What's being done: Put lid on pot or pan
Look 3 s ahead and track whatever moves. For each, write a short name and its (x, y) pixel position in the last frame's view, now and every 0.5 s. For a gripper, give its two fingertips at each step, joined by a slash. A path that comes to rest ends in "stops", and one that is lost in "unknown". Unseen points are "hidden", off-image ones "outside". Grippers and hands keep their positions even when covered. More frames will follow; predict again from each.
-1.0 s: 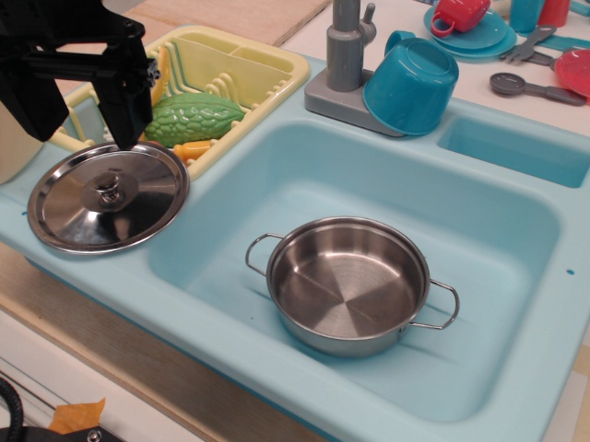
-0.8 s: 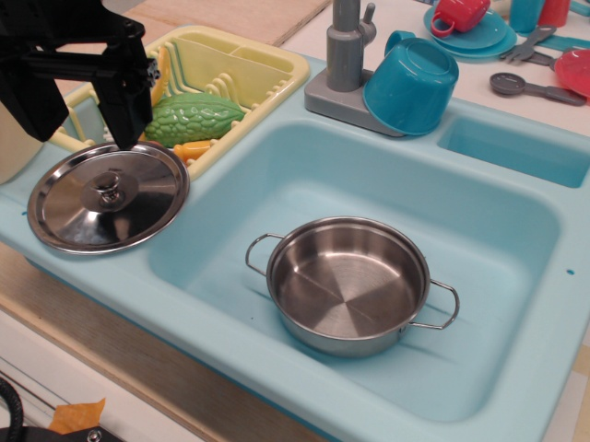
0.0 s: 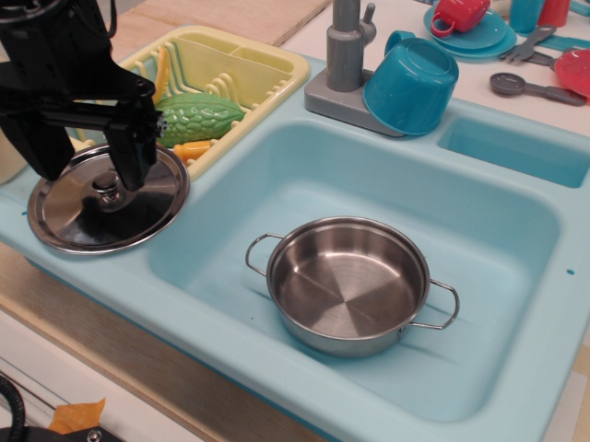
round steel lid: (109, 197) (109, 198) (110, 200) (152, 185) (260, 194) (318, 241) (341, 274)
black robot gripper: (53, 178)/(134, 189) (74, 189)/(130, 198) (96, 192)/(117, 197) (136, 176)/(158, 180) (243, 183)/(266, 190) (299, 225)/(327, 233) (307, 249)/(360, 260)

